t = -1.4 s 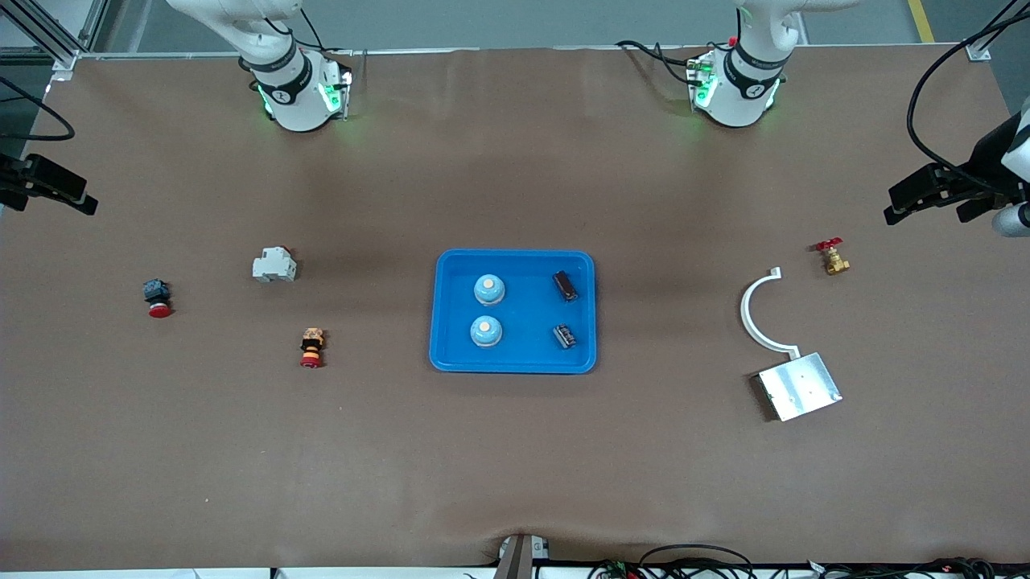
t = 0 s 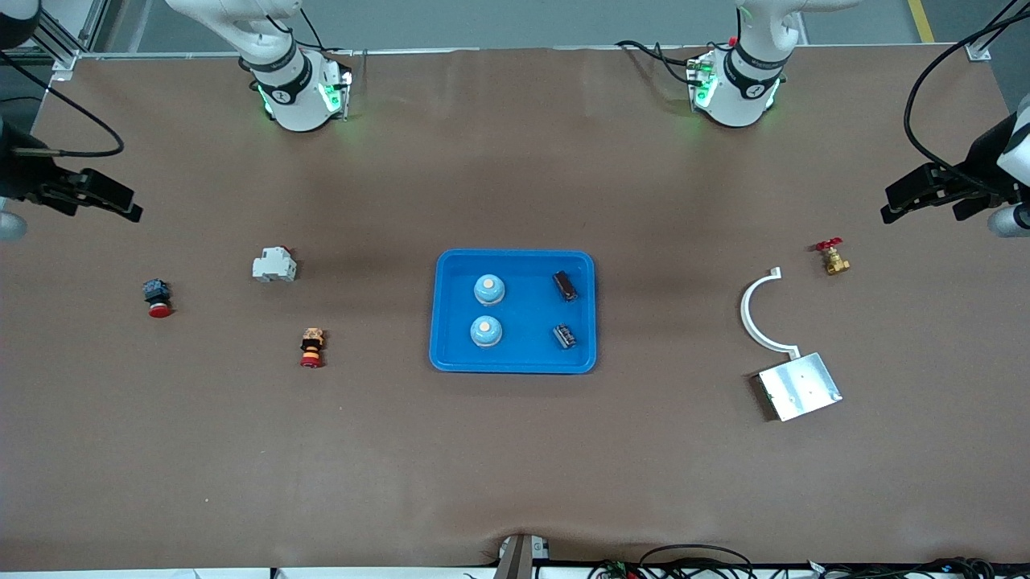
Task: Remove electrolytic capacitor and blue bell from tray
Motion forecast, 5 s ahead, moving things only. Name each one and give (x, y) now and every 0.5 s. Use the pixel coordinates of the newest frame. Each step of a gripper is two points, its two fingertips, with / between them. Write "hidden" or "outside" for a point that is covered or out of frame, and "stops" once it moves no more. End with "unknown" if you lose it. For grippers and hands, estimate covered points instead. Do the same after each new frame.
robot's left gripper: (884, 219)/(951, 216) (819, 232)/(878, 222) (741, 251)/(795, 237) (697, 282)/(744, 258) (656, 323)/(692, 290) (607, 347)/(640, 315) (584, 358)/(616, 328) (555, 351)/(588, 325) (552, 347)/(583, 320) stops
robot's right gripper: (80, 211)/(139, 216) (157, 214)/(211, 228) (220, 223)/(268, 241) (287, 227)/(331, 249) (356, 242)/(395, 267) (406, 261)/(441, 286) (438, 278)/(471, 303) (454, 296)/(485, 323) (463, 300)/(493, 327) (469, 307)/(498, 334) (471, 317)/(500, 344)

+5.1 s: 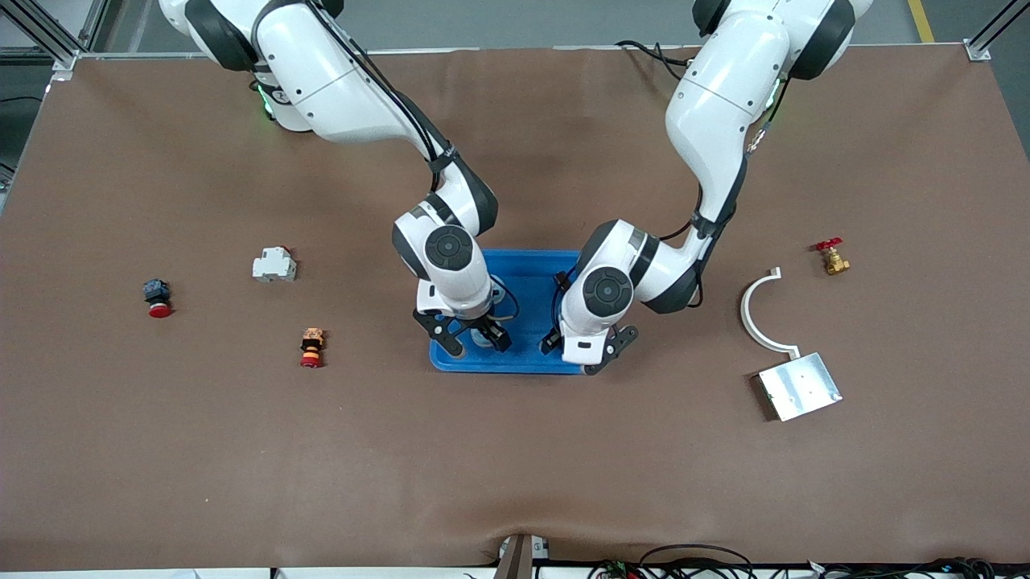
light blue bell: (486, 331) (480, 335) (473, 339) (467, 343) (415, 346) (362, 325) (319, 296) (279, 277) (241, 262) (227, 257) (210, 252)
black capacitor with grey stripe: hidden hidden hidden (550, 349) (573, 348) (622, 317) (706, 276) (774, 266) (794, 285) (787, 307) (784, 309)
robot's left gripper: (549, 343)/(580, 316) (548, 345)/(578, 319) (555, 341)/(566, 331) (551, 347)/(562, 336) (573, 349)/(585, 338) (625, 317)/(640, 308) (706, 279)/(723, 274) (769, 273)/(785, 271) (783, 294)/(799, 293) (782, 313)/(798, 312) (779, 316)/(794, 315)
robot's right gripper: (470, 319)/(498, 346) (476, 326)/(495, 343) (479, 326)/(498, 345) (455, 333)/(475, 352) (404, 338)/(427, 355) (344, 319)/(369, 334) (302, 295)/(328, 308) (261, 277)/(288, 287) (223, 262)/(251, 268) (212, 258)/(239, 262) (185, 253)/(211, 255)

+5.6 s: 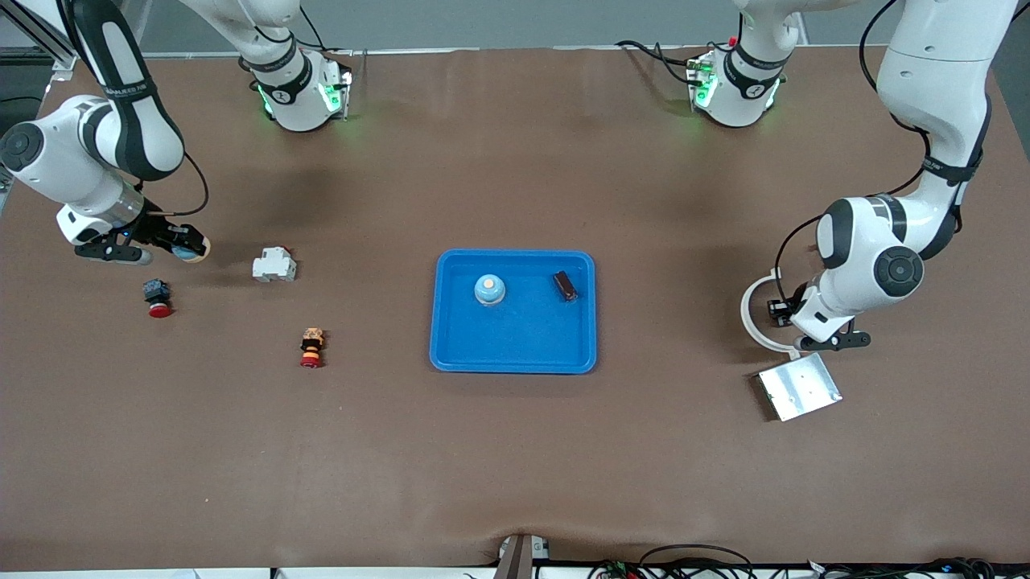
light blue bell: (191, 246) (195, 252) (198, 258) (201, 264) (203, 269) (204, 270) (204, 270) (204, 270) hidden hidden (204, 270)
robot's left gripper: (775, 314)/(789, 313) (769, 311)/(793, 309) (769, 311)/(810, 306) (784, 312)/(830, 303) (757, 308)/(804, 293) (670, 289)/(715, 269) (581, 298)/(621, 274) (557, 313)/(591, 289) (554, 310)/(587, 286) (546, 306)/(580, 282) (546, 307)/(578, 283)
robot's right gripper: (175, 249)/(201, 251) (184, 256)/(208, 258) (184, 261)/(209, 263) (186, 267)/(210, 268) (189, 272)/(213, 273) (184, 272)/(215, 274) (183, 272)/(218, 274) (181, 278)/(216, 279) (215, 283)/(251, 288) (263, 277)/(298, 287) (343, 255)/(377, 273)

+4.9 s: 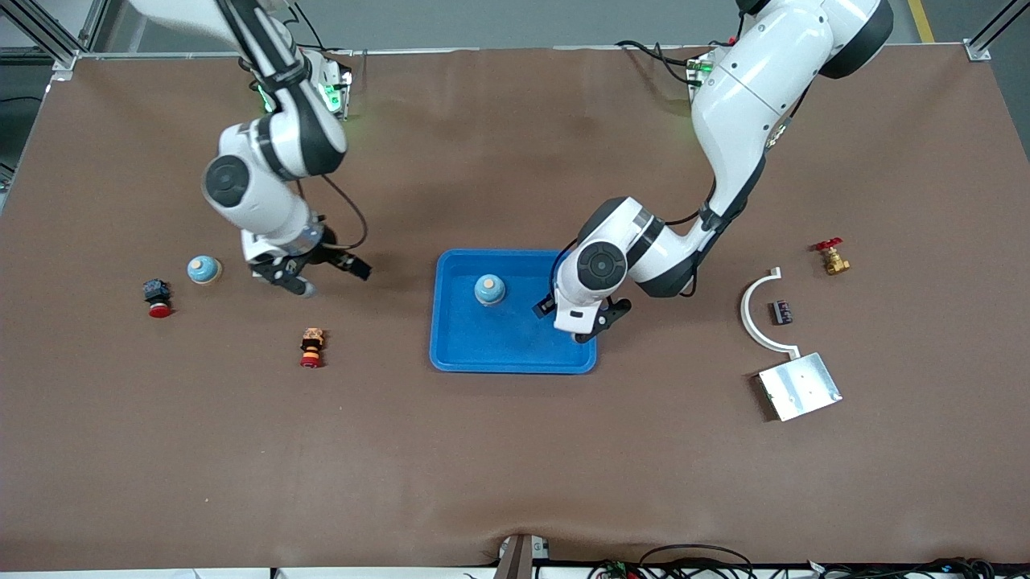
light blue bell: (489, 289) (489, 289) (489, 289) (489, 289) (489, 289) (489, 289) (490, 290) (490, 291) (491, 293) (491, 296) (480, 309)
dark brown capacitor: hidden hidden hidden hidden hidden (568, 294) (610, 291) (669, 287) (727, 282) (734, 298) (729, 302)
robot's left gripper: (545, 307)/(578, 283) (542, 305)/(574, 281) (543, 306)/(576, 282) (551, 302)/(569, 288) (554, 301)/(564, 292) (563, 305)/(573, 296) (607, 301)/(620, 294) (679, 284)/(694, 280) (725, 290)/(739, 287) (729, 306)/(743, 303) (726, 310)/(739, 308)
robot's right gripper: (330, 259)/(365, 276) (389, 244)/(421, 265) (425, 240)/(457, 264) (456, 258)/(486, 284) (467, 272)/(496, 297) (473, 274)/(503, 299) (476, 271)/(505, 296) (474, 274)/(504, 298) (482, 281)/(503, 299) (483, 284)/(503, 301) (474, 298)/(494, 316)

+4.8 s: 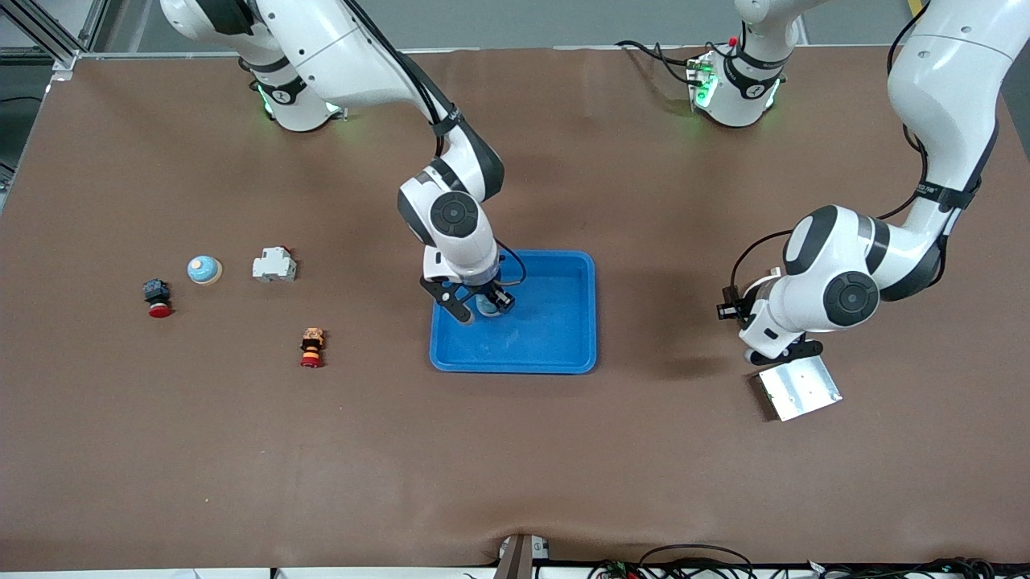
light blue bell: (489, 301) (467, 320) (397, 339) (344, 343) (291, 333) (251, 336) (217, 332) (215, 329) (223, 329) (229, 332) (236, 334)
robot's left gripper: (727, 310)/(740, 307) (725, 311)/(738, 309) (720, 311)/(734, 309) (721, 312)/(734, 309) (722, 312)/(735, 309) (720, 311)/(733, 309) (717, 313)/(730, 310) (710, 315)/(723, 313) (711, 316)/(724, 313) (707, 319)/(740, 312) (718, 322)/(760, 312)
robot's right gripper: (481, 290)/(501, 307) (457, 308)/(477, 326) (386, 329)/(410, 345) (328, 336)/(354, 350) (276, 327)/(304, 339) (233, 331)/(261, 338) (201, 330)/(228, 334) (201, 327)/(228, 331) (208, 326)/(234, 330) (213, 331)/(239, 335) (221, 331)/(246, 335)

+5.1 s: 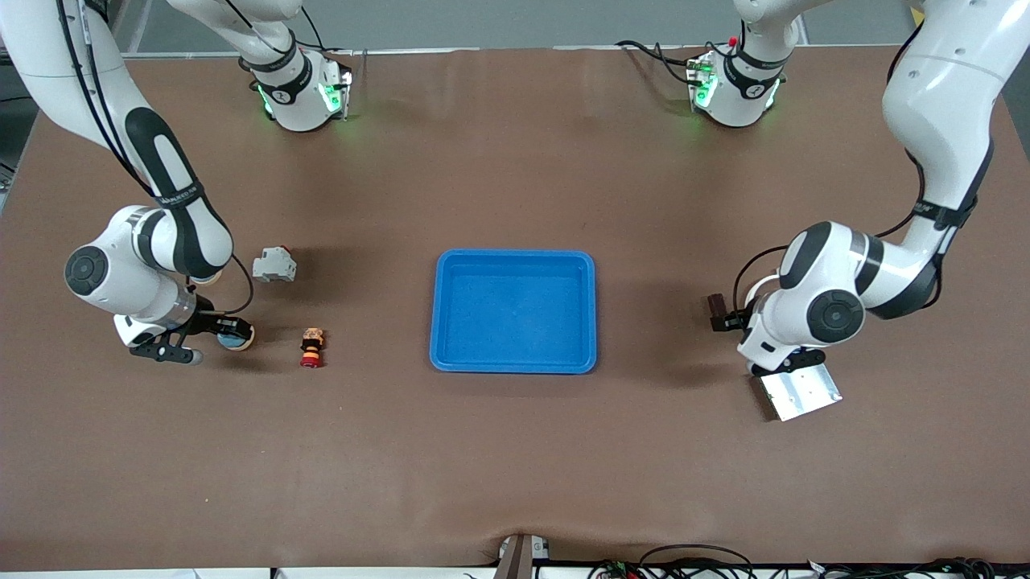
robot's left gripper: (722, 321)/(765, 311) (769, 298)/(819, 286) (866, 266)/(921, 262) (908, 245)/(964, 242) (910, 241)/(965, 238) (908, 242)/(966, 237) (899, 243)/(959, 239) (907, 246)/(967, 241) (904, 259)/(965, 253) (886, 270)/(948, 266) (873, 243)/(936, 242)
robot's right gripper: (221, 332)/(247, 335) (226, 331)/(251, 335) (226, 331)/(252, 335) (216, 332)/(253, 337) (215, 334)/(252, 339) (197, 329)/(237, 333) (158, 323)/(203, 324) (108, 302)/(160, 303) (93, 295)/(147, 296) (109, 280)/(165, 280) (89, 268)/(149, 267)

